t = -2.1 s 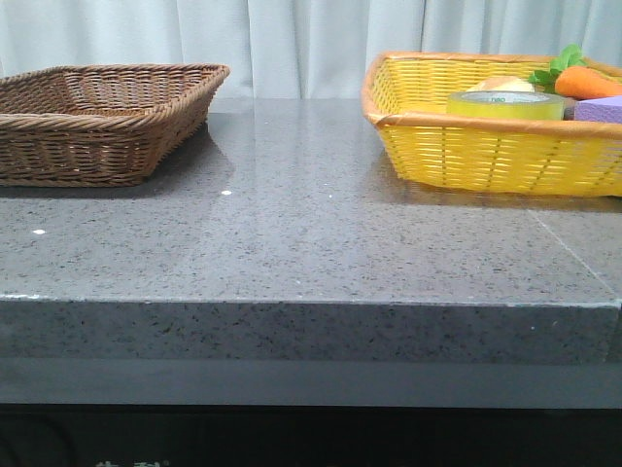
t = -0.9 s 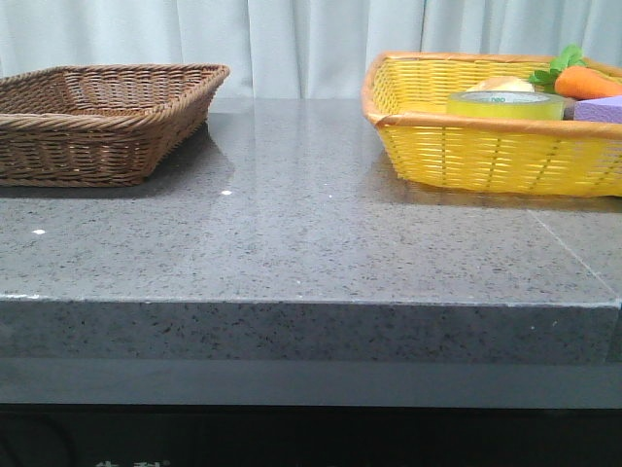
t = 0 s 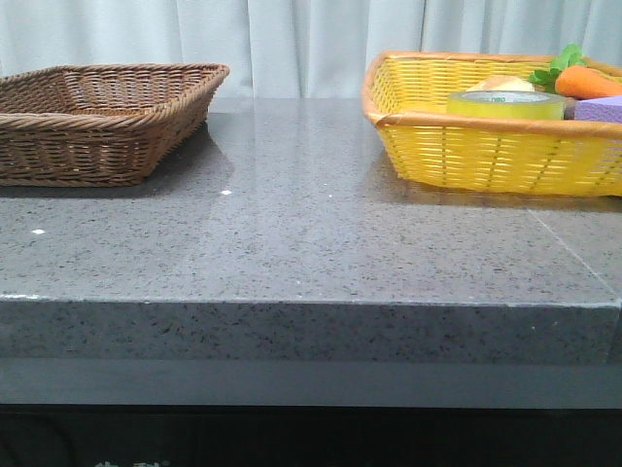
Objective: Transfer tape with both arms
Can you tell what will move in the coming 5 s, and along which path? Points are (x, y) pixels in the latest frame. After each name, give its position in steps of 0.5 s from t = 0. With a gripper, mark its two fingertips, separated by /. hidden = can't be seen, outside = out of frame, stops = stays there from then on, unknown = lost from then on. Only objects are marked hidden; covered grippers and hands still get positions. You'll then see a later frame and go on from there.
yellow tape roll: (506, 116) (506, 116) (506, 116) (506, 116) (506, 116) (506, 116) (507, 115) (507, 115) hidden (298, 41) (251, 194)
robot's right gripper: outside outside outside outside outside (533, 64)/(576, 72) (529, 103)/(564, 109) (541, 94)/(563, 97) outside outside (282, 151)/(305, 147)

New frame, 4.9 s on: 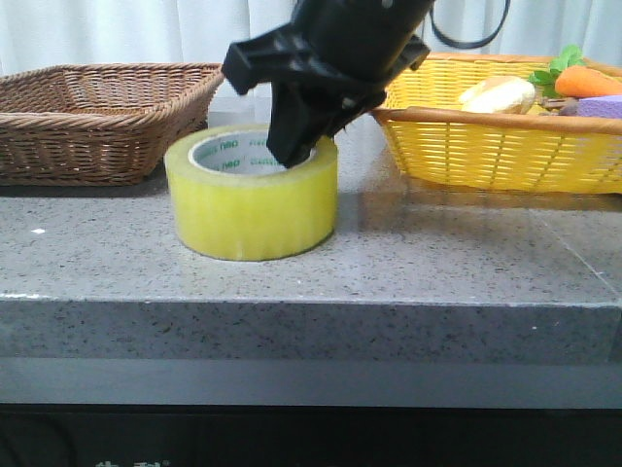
yellow tape roll: (252, 192) (247, 201) (247, 201) (247, 201) (247, 201) (247, 201) (247, 201) (248, 199) (244, 175) (173, 8) (65, 59)
robot's left gripper: outside outside outside outside outside outside (40, 99)/(120, 97) (153, 178)/(228, 172) (191, 164)/(212, 162) outside (13, 53)/(32, 54)
robot's right gripper: (284, 144)/(306, 140) (255, 3)/(297, 6) outside outside outside stops

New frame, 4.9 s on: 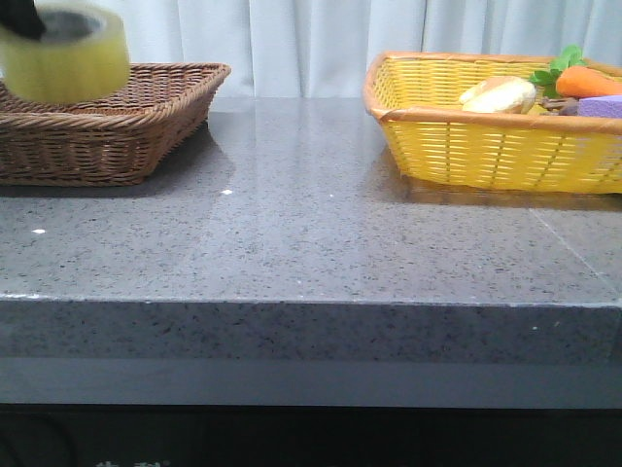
yellow tape roll: (64, 54) (69, 85) (73, 109) stops
robot's left gripper: (9, 31)/(27, 32) (2, 76)/(53, 80) outside outside stops

